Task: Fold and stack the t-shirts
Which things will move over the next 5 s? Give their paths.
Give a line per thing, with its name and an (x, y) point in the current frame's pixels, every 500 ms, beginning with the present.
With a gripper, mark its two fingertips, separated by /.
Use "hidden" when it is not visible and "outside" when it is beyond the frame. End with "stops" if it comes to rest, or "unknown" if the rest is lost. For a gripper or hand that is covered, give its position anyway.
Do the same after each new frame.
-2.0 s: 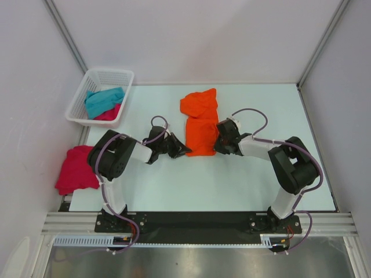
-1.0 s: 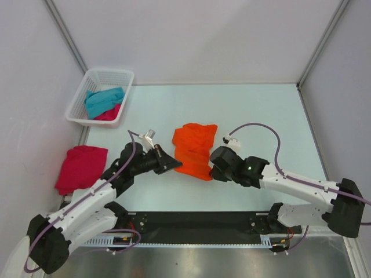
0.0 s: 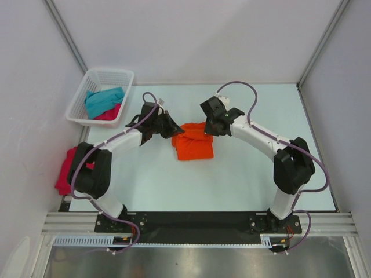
robot's left gripper: (183, 131)/(183, 131) (182, 131)/(182, 131) (180, 129)/(181, 128) (167, 126)/(179, 116) (171, 139)/(184, 130) (166, 140)/(180, 132) (165, 147)/(178, 139) (155, 131)/(170, 125) (144, 139)/(158, 135) (147, 144)/(162, 139) (147, 144)/(163, 140)
robot's right gripper: (209, 132)/(209, 132) (207, 130)/(207, 130) (207, 124)/(212, 125) (210, 118)/(217, 120) (195, 120)/(202, 121) (194, 131)/(200, 131) (199, 131)/(205, 132) (188, 111)/(196, 111) (164, 143)/(171, 141) (178, 125)/(187, 125) (174, 126)/(183, 126)

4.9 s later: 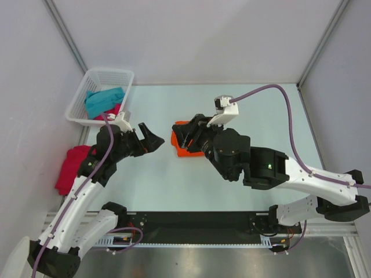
orange t-shirt: (194, 138) (194, 138) (194, 138) (194, 138) (194, 138) (193, 139) (176, 140) (138, 142) (98, 148) (95, 160) (92, 151)
robot's left gripper: (147, 144)/(163, 140) (147, 145)/(163, 140) (162, 154)/(177, 150) (173, 148)/(188, 145) (175, 146)/(190, 144) (187, 145)/(192, 144) (174, 146)/(174, 146) (135, 144)/(135, 144) (89, 143)/(89, 143) (89, 158)/(89, 158) (82, 143)/(82, 143)
robot's right gripper: (174, 125)/(183, 125) (175, 127)/(183, 127) (206, 129)/(215, 131) (206, 155)/(214, 157) (207, 157)/(215, 159) (214, 155)/(222, 157) (223, 145)/(231, 148) (222, 146)/(230, 149) (212, 147)/(220, 149) (203, 146)/(212, 147) (196, 142)/(204, 143)

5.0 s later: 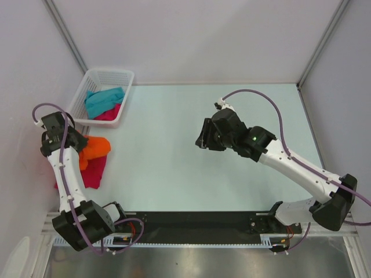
orange t-shirt: (92, 151) (94, 154) (104, 159) (118, 147) (131, 138) (130, 136) (126, 146) (93, 142) (100, 157) (87, 138) (93, 148)
robot's left gripper: (83, 145)/(84, 145) (93, 161)/(93, 161) (94, 163)/(94, 163) (116, 136)/(116, 136) (125, 137)/(125, 136) (123, 133)/(123, 133) (119, 141)/(119, 141) (87, 132)/(87, 132) (98, 155)/(99, 155) (85, 135)/(85, 135) (89, 140)/(89, 140)
robot's right gripper: (196, 143)/(205, 144) (193, 140)/(202, 141) (204, 141)/(213, 142) (209, 141)/(217, 142) (211, 138)/(219, 140) (209, 138)/(216, 139) (207, 138)/(215, 139) (210, 137)/(218, 138) (220, 137)/(227, 139) (219, 137)/(227, 139) (215, 134)/(223, 135)

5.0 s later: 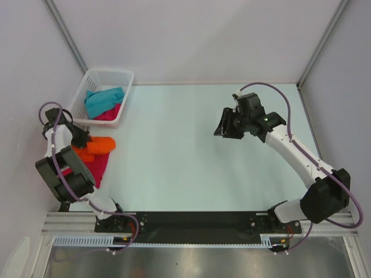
orange t-shirt: (93, 148) (98, 151) (103, 157) (102, 161) (102, 163) stops
robot's left gripper: (91, 142)/(91, 142) (96, 154)/(96, 153) (98, 159)/(98, 158) (92, 165)/(102, 147) (87, 143)/(97, 125) (101, 165)/(109, 147) (90, 165)/(98, 146) (79, 158)/(90, 140) (79, 160)/(91, 142) (83, 156)/(96, 138) (92, 163)/(103, 145)
robot's right gripper: (215, 134)/(223, 135) (218, 135)/(225, 136) (218, 135)/(226, 136) (219, 135)/(227, 137) (218, 136)/(226, 137) (216, 138)/(223, 139) (209, 136)/(217, 138) (151, 152)/(157, 154) (136, 160)/(141, 164) (116, 156)/(122, 159) (122, 166)/(130, 168)

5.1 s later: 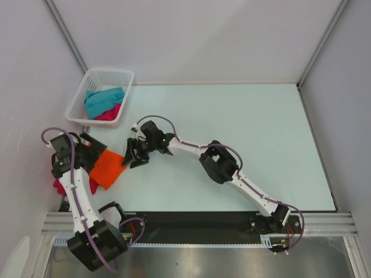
orange t-shirt: (101, 166) (102, 166) (102, 166) (102, 166) (103, 166) (105, 166) (103, 166) (98, 165) (89, 163) (84, 165) (86, 167)
robot's left gripper: (94, 165)/(105, 147) (90, 164)/(102, 147) (82, 158)/(96, 142) (72, 156)/(87, 141) (88, 164)/(100, 149) (93, 161)/(100, 151) (97, 156)/(97, 155) (85, 154)/(85, 153) (72, 152)/(73, 150) (67, 154)/(68, 152) (61, 164)/(72, 147)
robot's right gripper: (123, 166)/(131, 167) (133, 167)/(142, 166) (144, 172)/(154, 170) (145, 174)/(154, 172) (146, 175)/(156, 172) (149, 175)/(158, 173) (154, 174)/(163, 172) stops

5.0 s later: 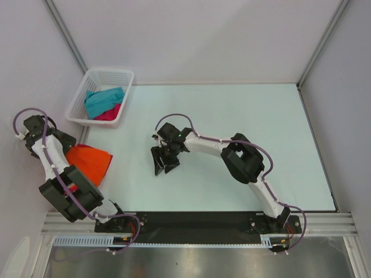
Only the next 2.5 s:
robot's left gripper: (62, 163)/(72, 147) (60, 157)/(72, 138) (79, 147)/(89, 130) (82, 169)/(88, 150) (69, 161)/(75, 141) (111, 125)/(127, 116)
robot's right gripper: (157, 175)/(165, 173) (157, 176)/(165, 174) (156, 178)/(164, 175) (158, 177)/(166, 175) (158, 178)/(166, 176) (165, 171)/(174, 169)

